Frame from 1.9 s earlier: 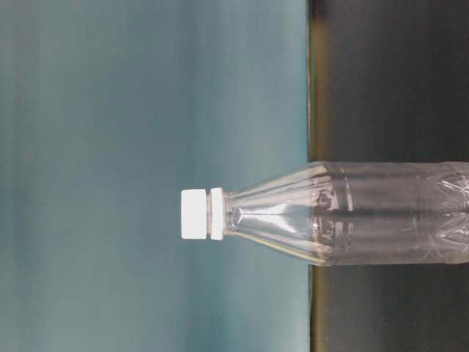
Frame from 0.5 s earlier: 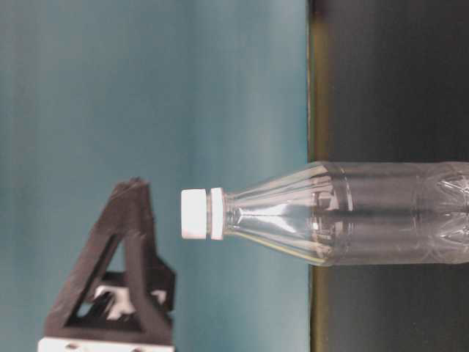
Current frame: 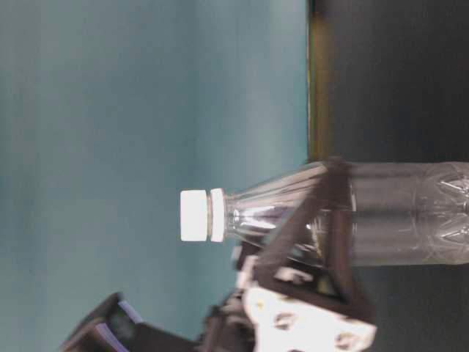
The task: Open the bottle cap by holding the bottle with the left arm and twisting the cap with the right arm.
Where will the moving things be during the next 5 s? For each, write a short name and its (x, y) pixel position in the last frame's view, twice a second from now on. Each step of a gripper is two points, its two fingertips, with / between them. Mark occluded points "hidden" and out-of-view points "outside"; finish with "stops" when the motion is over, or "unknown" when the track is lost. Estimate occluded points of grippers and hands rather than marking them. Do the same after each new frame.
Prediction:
white bottle cap: (193, 216) (194, 217) (192, 205) (192, 207) (193, 209) stops
left gripper: outside outside outside outside (126, 166)/(160, 110) (167, 238)/(188, 173) (190, 233)/(203, 183) (194, 217)/(200, 198) (196, 197)/(190, 216) (202, 186)/(189, 216) (207, 176)/(188, 217)
right gripper: (339, 159)/(315, 178) (466, 174)/(420, 193) (463, 169)/(416, 188) (465, 170)/(414, 188) (465, 171)/(412, 189) stops

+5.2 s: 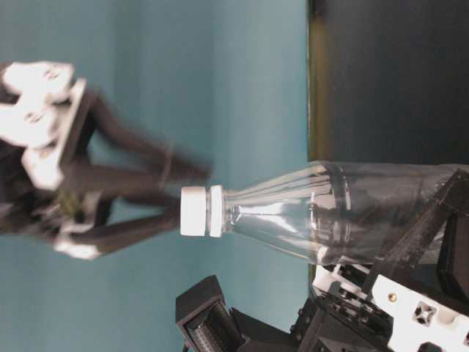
left gripper: (210, 172)/(188, 217) (177, 205)/(171, 208) (144, 238)/(154, 199) (125, 261)/(147, 191) (156, 249)/(171, 188) (186, 236)/(195, 185) (200, 232)/(205, 193) (200, 221)/(201, 203) (201, 205)/(195, 217) (204, 193)/(192, 225) (212, 186)/(192, 229)

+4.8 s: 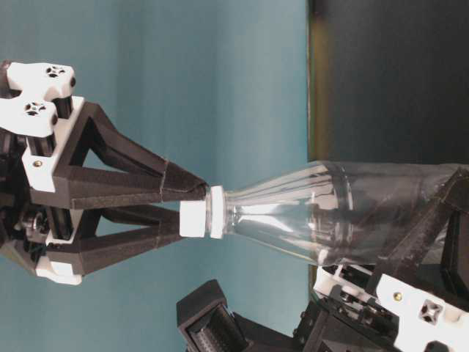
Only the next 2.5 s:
left gripper: (207, 190)/(191, 227) (219, 180)/(194, 230) (200, 167)/(181, 216) (163, 144)/(156, 179) (137, 85)/(127, 95) (115, 37)/(103, 26)
right gripper: (463, 169)/(413, 189) (464, 169)/(413, 190) (466, 168)/(416, 189) (468, 168)/(421, 189) (468, 183)/(425, 196) (468, 195)/(428, 202)

